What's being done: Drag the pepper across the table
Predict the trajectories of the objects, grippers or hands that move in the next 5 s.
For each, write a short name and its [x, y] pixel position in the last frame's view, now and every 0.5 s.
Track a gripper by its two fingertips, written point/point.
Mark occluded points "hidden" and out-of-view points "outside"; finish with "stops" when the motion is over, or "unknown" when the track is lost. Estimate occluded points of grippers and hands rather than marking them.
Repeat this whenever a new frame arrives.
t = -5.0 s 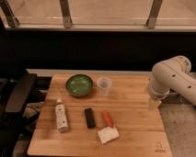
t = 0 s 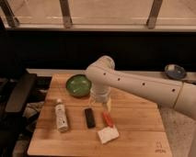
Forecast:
robot's right gripper: [108, 113]/[90, 106] [106, 115]/[88, 109] [104, 116]/[86, 111] [103, 117]/[86, 113] [114, 120]/[96, 115] [117, 122]/[100, 117] [116, 123]/[99, 119] [114, 124]/[97, 120] [114, 124]/[98, 120] stops

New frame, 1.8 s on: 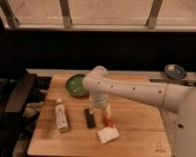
red pepper: [108, 119] [108, 119] [108, 119] [108, 119] [108, 119] [108, 119] [107, 119] [108, 119] [111, 118] [115, 116] [121, 114]
robot's right gripper: [109, 118]/[91, 114] [118, 122]/[101, 116] [114, 123]/[97, 118] [114, 124]/[97, 120] [116, 124]/[99, 120] [115, 124]/[98, 120] [113, 124]/[99, 120] [111, 123]/[102, 120] [112, 120]/[110, 119] [116, 117]/[114, 117] [121, 115]/[119, 114]

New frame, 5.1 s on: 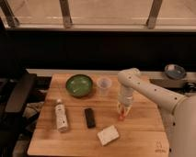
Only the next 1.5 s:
red pepper: [122, 113] [129, 112] [133, 112] [136, 112]
robot's right gripper: [123, 115]/[120, 114] [129, 114]/[127, 113] [133, 114]/[131, 113] [135, 115]/[133, 114]

